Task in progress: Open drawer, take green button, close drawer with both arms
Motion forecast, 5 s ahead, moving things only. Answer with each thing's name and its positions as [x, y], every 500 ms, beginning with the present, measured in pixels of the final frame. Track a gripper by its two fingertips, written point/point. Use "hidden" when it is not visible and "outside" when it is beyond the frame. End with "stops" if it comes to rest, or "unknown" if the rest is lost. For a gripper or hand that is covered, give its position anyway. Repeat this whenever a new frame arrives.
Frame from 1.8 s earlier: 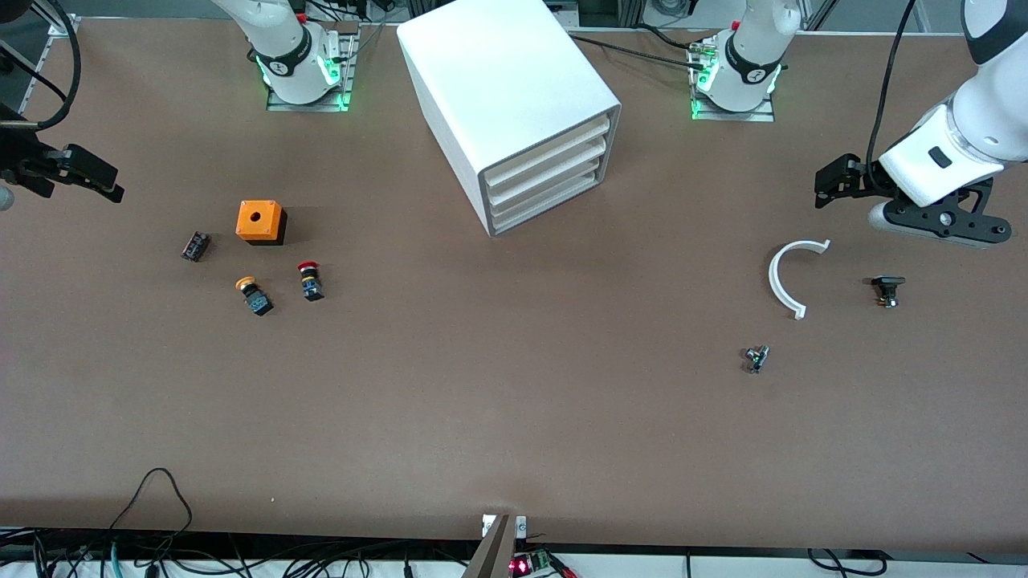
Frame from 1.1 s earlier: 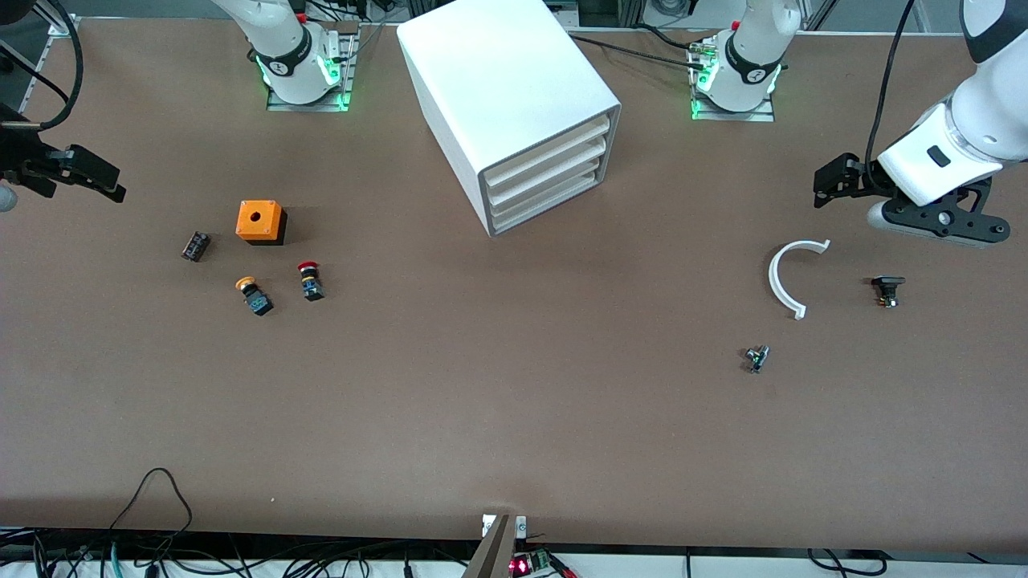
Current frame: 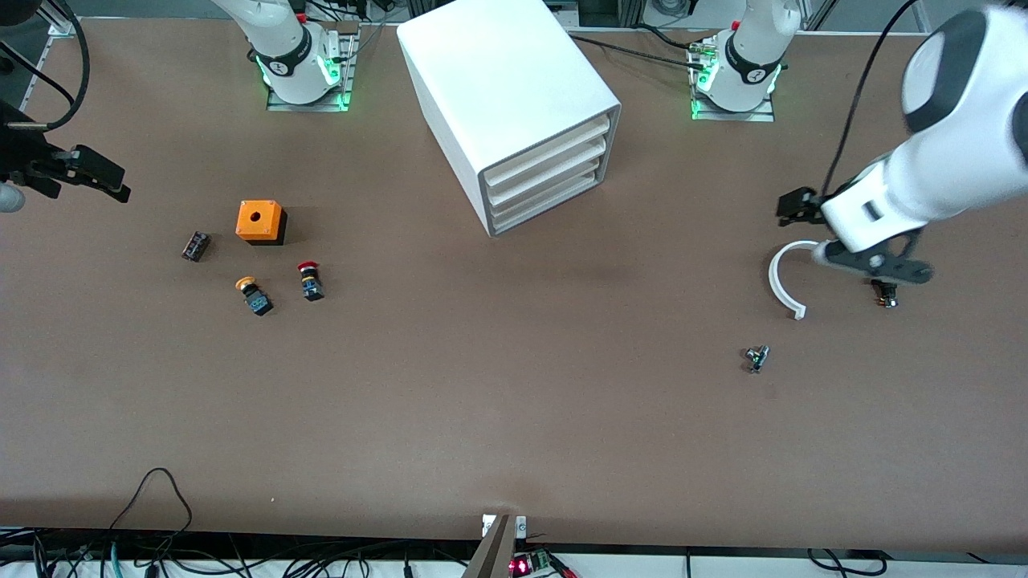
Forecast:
white bottom drawer: [520, 164] [520, 164] [520, 164] [520, 164] [520, 164] [523, 167] [545, 195] [556, 209] stops
robot's left gripper: [782, 220]/[840, 234] [671, 230]/[708, 240] [593, 208]/[620, 219] [554, 184]/[579, 196] [552, 175]/[569, 184] [555, 186]/[565, 190] [579, 241]/[596, 248] [645, 304]/[673, 312] [767, 287]/[807, 306] [864, 233]/[928, 245] [865, 225]/[930, 235]
robot's right gripper: [61, 193]/[125, 197] [75, 200]/[138, 204] [119, 212]/[181, 210] [142, 216]/[202, 213] [155, 219]/[214, 215] [169, 222]/[227, 216] [226, 226]/[284, 213] [310, 238]/[364, 215] [449, 256]/[487, 218] [530, 240]/[540, 193] [558, 250]/[554, 205]

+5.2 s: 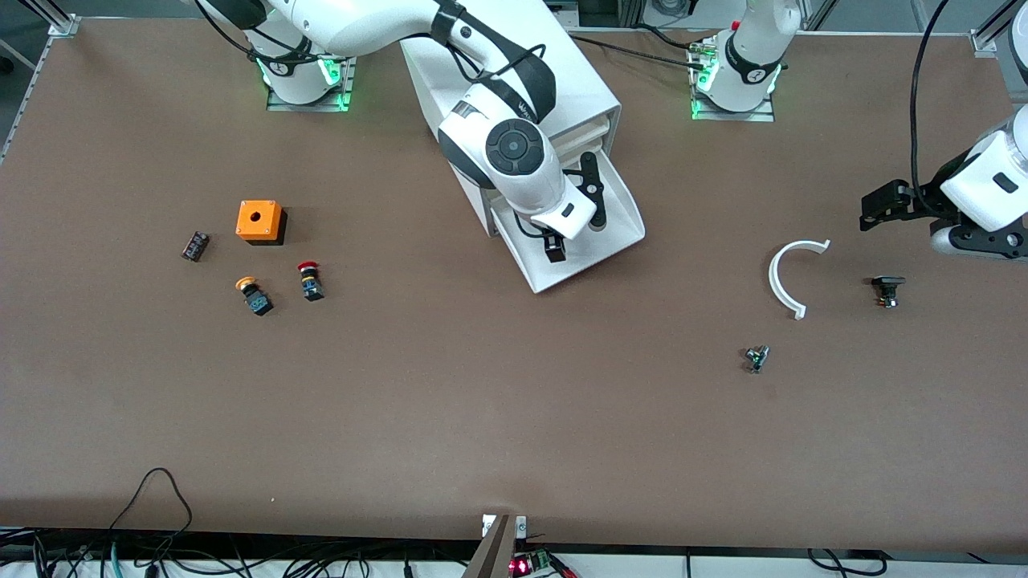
white bottom drawer: [561, 215] [561, 215] [561, 215] [561, 215] [561, 215] [561, 215] [561, 215] [561, 215] [561, 215] [561, 215] [548, 198]
green push button: hidden hidden hidden [556, 218] [557, 220] [560, 221] [562, 223] [539, 251] hidden [413, 283] [390, 283]
robot's left gripper: [864, 225]/[928, 232] [860, 225]/[924, 230] [854, 224]/[918, 229] [854, 223]/[919, 229] [855, 224]/[920, 229] [856, 226]/[921, 232] [843, 253]/[906, 260] [734, 309]/[783, 307] [629, 303]/[668, 289] [607, 289]/[644, 275] [583, 255]/[621, 246]
robot's right gripper: [558, 251]/[552, 207] [557, 246]/[549, 204] [557, 244]/[550, 203] [558, 242]/[552, 201] [558, 238]/[554, 210] [562, 235]/[558, 217] [570, 238]/[567, 220] [552, 259]/[553, 239] [475, 299]/[487, 282] [412, 304]/[430, 292] [370, 300]/[389, 294]

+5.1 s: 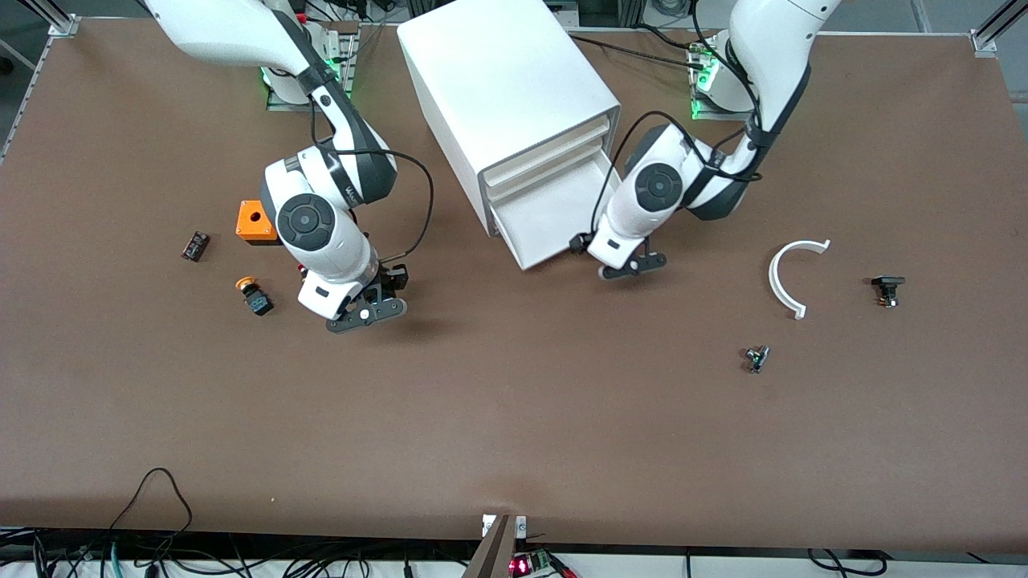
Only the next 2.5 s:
white bottom drawer: [546, 196] [524, 168] stops
robot's left gripper: [579, 249]/[618, 240] [558, 201]/[597, 198] [564, 219]/[605, 213] [679, 266]/[728, 261] [844, 221]/[905, 229] [850, 202]/[914, 211]
robot's right gripper: [370, 299]/[390, 294] [371, 293]/[388, 289] [365, 291]/[392, 289] [333, 286]/[381, 286] [245, 289]/[301, 295] [136, 260]/[199, 269]

